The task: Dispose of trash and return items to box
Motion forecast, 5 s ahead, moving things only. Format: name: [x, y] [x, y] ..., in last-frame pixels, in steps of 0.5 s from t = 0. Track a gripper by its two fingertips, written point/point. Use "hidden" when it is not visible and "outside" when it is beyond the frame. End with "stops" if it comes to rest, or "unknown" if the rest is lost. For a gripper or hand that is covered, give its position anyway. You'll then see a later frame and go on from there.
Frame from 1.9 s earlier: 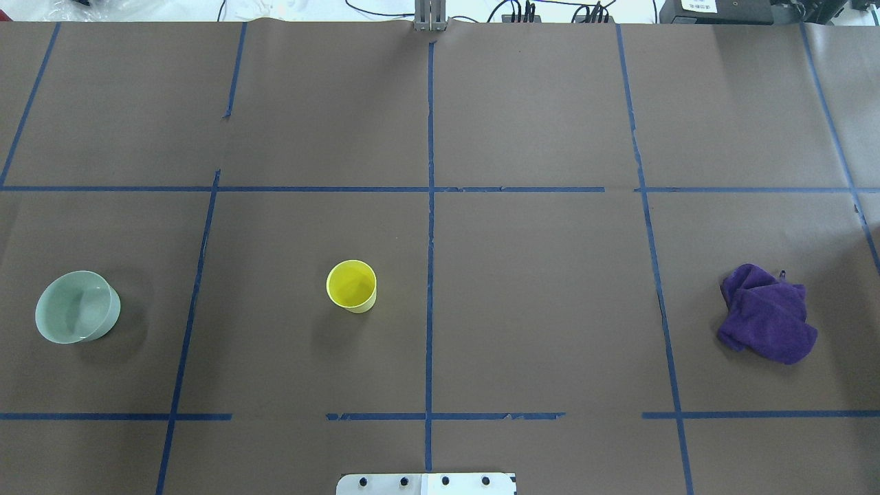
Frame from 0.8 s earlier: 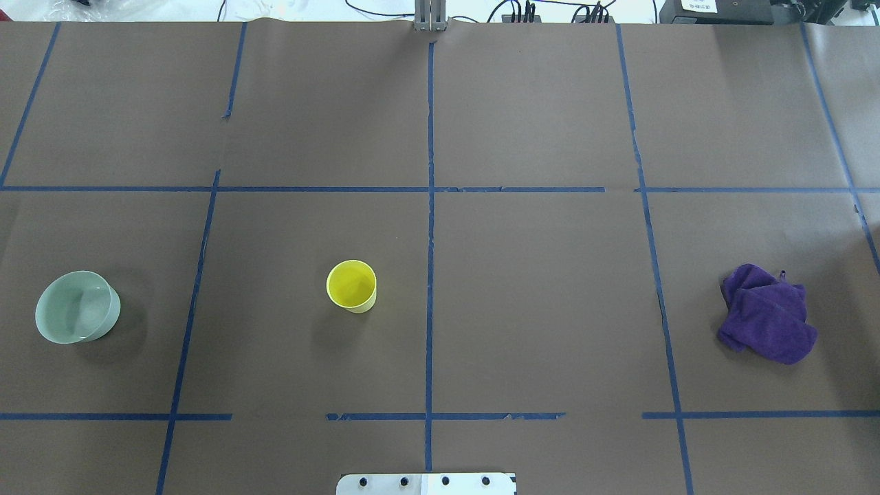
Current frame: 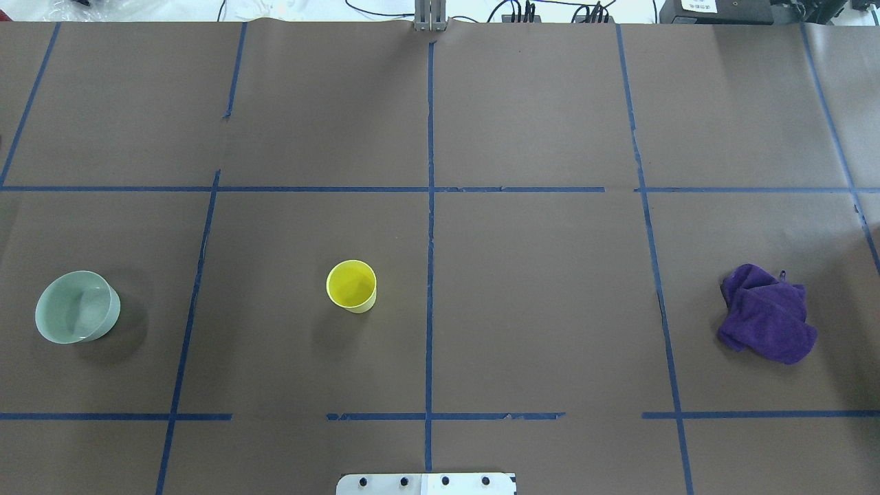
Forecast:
yellow cup: [352, 286] [352, 286] [352, 286] [352, 286] [353, 284] [353, 280] [302, 214] [176, 161] hidden hidden hidden
robot's left gripper: outside [99, 180]/[141, 190] [221, 259]/[272, 249] [295, 284]/[341, 268] [306, 290]/[345, 277] [330, 285]/[332, 284] [281, 219]/[282, 218] [98, 140]/[100, 141] outside outside outside

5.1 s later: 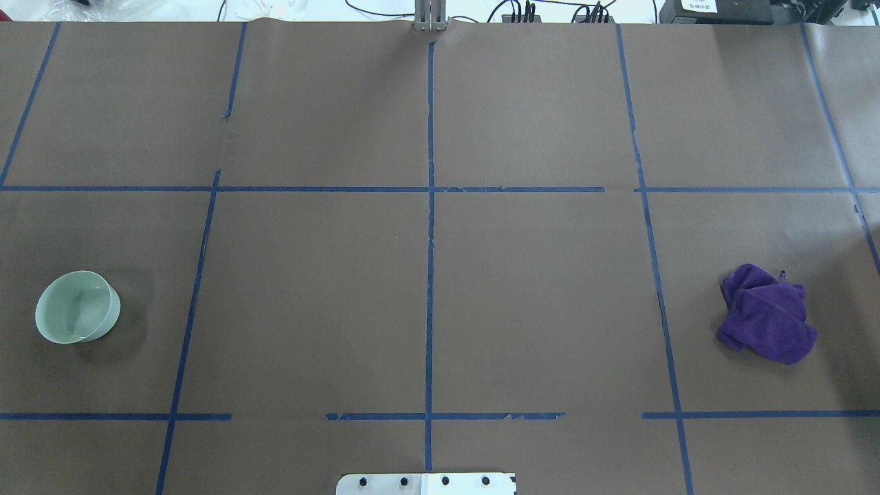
robot's right gripper: outside outside outside outside [853, 203]/outside [771, 258]/[820, 248] [751, 286]/[789, 276] [760, 287]/[766, 285] [798, 259]/[801, 258] outside outside

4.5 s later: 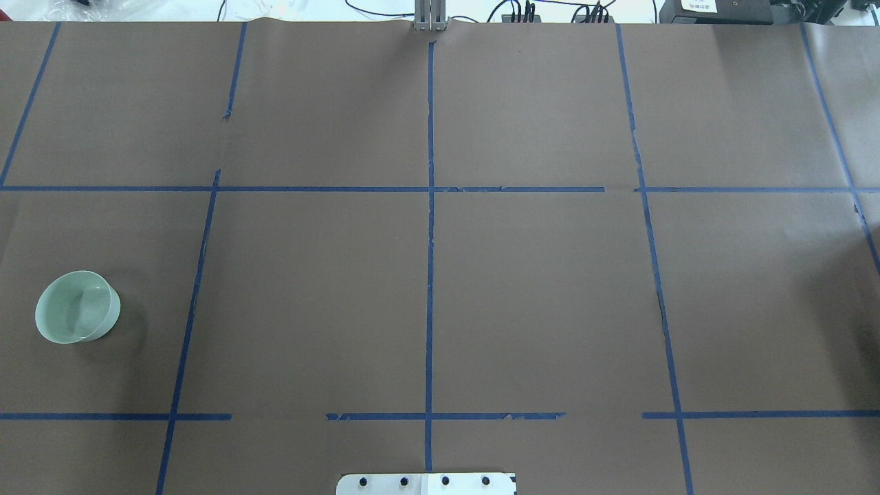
pale green bowl: [77, 307] [77, 307] [77, 307] [77, 307] [77, 307] [77, 307] [77, 294] [42, 287] [7, 280] hidden hidden
robot's left gripper: outside outside outside outside outside/[39, 261] [43, 280]/[69, 286] [64, 288]/[66, 288] [51, 295]/[52, 296] outside outside outside

